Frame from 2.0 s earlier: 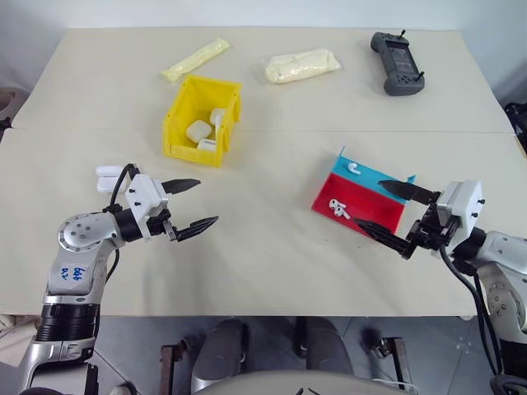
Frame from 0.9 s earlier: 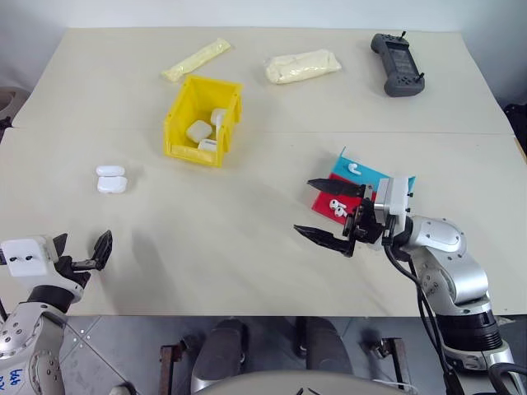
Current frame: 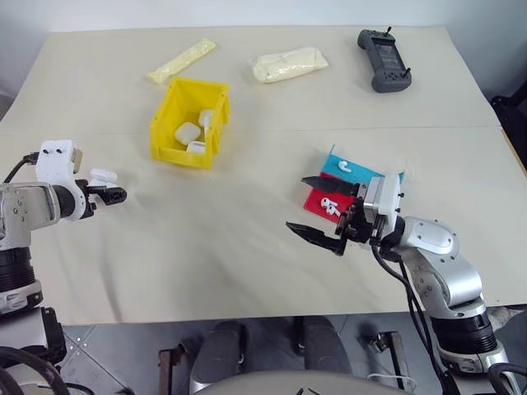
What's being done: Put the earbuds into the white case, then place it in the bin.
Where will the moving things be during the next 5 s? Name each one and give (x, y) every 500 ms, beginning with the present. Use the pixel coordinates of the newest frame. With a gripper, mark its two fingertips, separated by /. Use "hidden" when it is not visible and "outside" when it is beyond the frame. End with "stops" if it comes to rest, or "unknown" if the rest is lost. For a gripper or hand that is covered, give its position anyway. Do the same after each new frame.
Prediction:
white earbud charging case: (101, 183) (107, 179) (110, 179) (110, 179) (129, 183) (178, 190) (190, 210) (148, 216) (145, 217) (147, 217) (176, 211)
left gripper: (87, 186)/(126, 194) (92, 181)/(131, 191) (96, 176)/(133, 185) (98, 178)/(132, 186) (121, 180)/(149, 191) (179, 180)/(197, 202) (193, 197)/(205, 226) (154, 200)/(162, 236) (148, 203)/(152, 238) (147, 205)/(149, 237) (173, 200)/(181, 231)
right gripper: (301, 179)/(286, 222) (299, 179)/(283, 222) (297, 180)/(281, 223) (298, 181)/(281, 223) (301, 181)/(285, 223) (308, 180)/(293, 222) (317, 185)/(300, 227) (321, 189)/(305, 232) (320, 187)/(303, 229) (320, 186)/(302, 228) (329, 187)/(310, 228)

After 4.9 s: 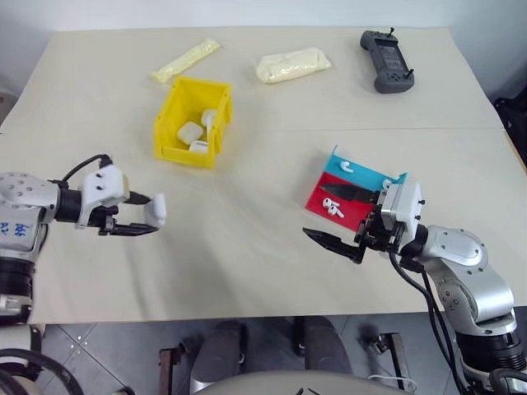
white earbud charging case: (156, 211) (257, 210) (316, 219) (301, 216) (291, 214) stops
left gripper: (153, 201)/(159, 230) (254, 197)/(267, 235) (314, 207)/(324, 247) (300, 202)/(310, 241) (289, 202)/(302, 239) stops
right gripper: (320, 186)/(302, 228) (366, 189)/(342, 230) (459, 226)/(425, 259) (385, 203)/(365, 240) (348, 194)/(333, 225) (340, 198)/(333, 220) (335, 201)/(331, 219) (336, 204)/(331, 221) (340, 206)/(335, 219) (341, 208)/(337, 217) (345, 211)/(342, 218)

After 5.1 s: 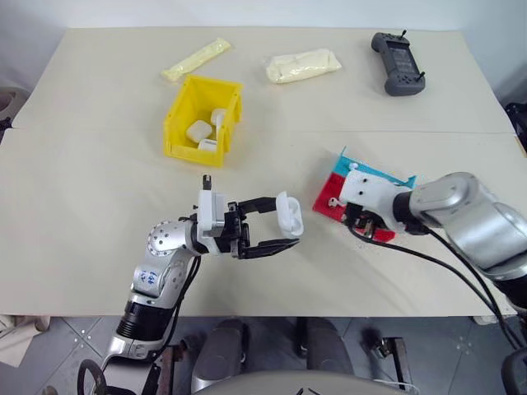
white earbud charging case: (289, 216) (292, 213) (294, 207) (292, 200) (294, 196) (298, 195) (303, 199) (297, 187) (290, 193) (285, 195) (286, 198)
white earbud: hidden (350, 196) (345, 184) (323, 168) (311, 172) (309, 177) (311, 179) (303, 177) (295, 184) (289, 187) (290, 190)
left gripper: (287, 203)/(300, 241) (291, 202)/(302, 239) (293, 197)/(303, 232) (291, 191)/(302, 226) (293, 187)/(304, 223) (297, 186)/(308, 222) (301, 189)/(312, 226) (296, 178)/(306, 215) (287, 183)/(301, 220) (283, 187)/(296, 223) (285, 190)/(297, 225)
right gripper: (346, 211)/(343, 218) (349, 192)/(343, 200) (344, 176)/(335, 186) (321, 158)/(312, 170) (308, 162)/(300, 174) (306, 168)/(299, 179) (309, 171)/(302, 183) (306, 167)/(294, 200) (380, 189)/(357, 226) (415, 184)/(389, 218) (402, 158)/(380, 192)

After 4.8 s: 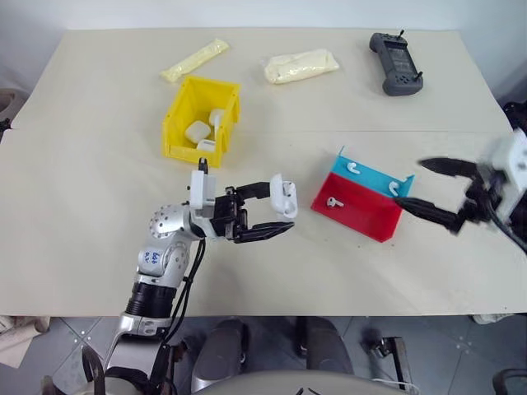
white earbud charging case: (284, 197) (290, 201) (292, 202) (292, 200) (291, 200) (291, 200) (291, 200) (292, 197) (297, 193) (302, 189) (302, 189)
white earbud: (287, 188) (293, 192) (295, 193) (294, 191) (294, 191) (294, 191) (293, 191) (295, 188) (301, 184) (306, 179) (307, 180)
white earbud: (352, 168) (351, 167) (349, 167) (347, 166) (346, 166) (346, 166) hidden hidden hidden (339, 174) (323, 186)
left gripper: (282, 188)/(295, 224) (288, 192)/(301, 227) (290, 193)/(304, 227) (290, 192)/(304, 226) (290, 192)/(304, 225) (290, 192)/(304, 225) (289, 192)/(303, 225) (291, 188)/(304, 223) (296, 185)/(308, 219) (301, 181)/(313, 216) (301, 181)/(314, 215)
right gripper: (417, 162)/(393, 199) (378, 151)/(361, 180) (357, 149)/(345, 173) (349, 154)/(340, 174) (346, 159)/(339, 173) (346, 161)/(341, 171) (349, 159)/(346, 168) (374, 155)/(371, 164) (359, 155)/(354, 164) (343, 156)/(338, 164) (327, 170)/(323, 177)

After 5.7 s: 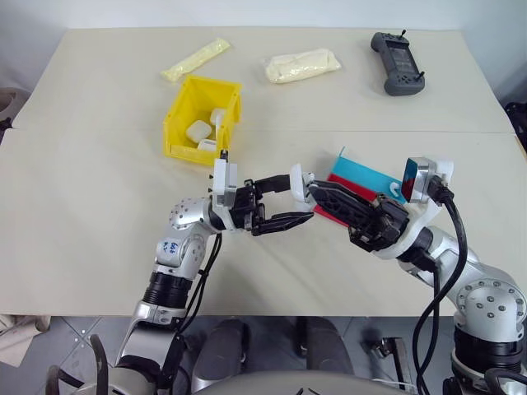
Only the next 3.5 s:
white earbud charging case: (303, 188) (287, 184) (278, 208) (281, 212) (240, 201) (198, 114) (194, 99) (195, 119)
white earbud: (308, 179) (291, 176) hidden hidden hidden hidden hidden hidden
white earbud: (309, 194) (293, 193) hidden hidden hidden hidden hidden hidden
left gripper: (301, 181)/(315, 214) (285, 176)/(295, 209) (277, 195)/(279, 227) (278, 198)/(281, 230) (237, 189)/(246, 219) (189, 109)/(212, 128) (180, 113)/(204, 135) (175, 162)/(196, 195)
right gripper: (312, 181)/(308, 188) (352, 172)/(342, 193) (295, 188)/(295, 192) (295, 212)/(295, 216) (345, 199)/(330, 222) (365, 166)/(334, 197) stops

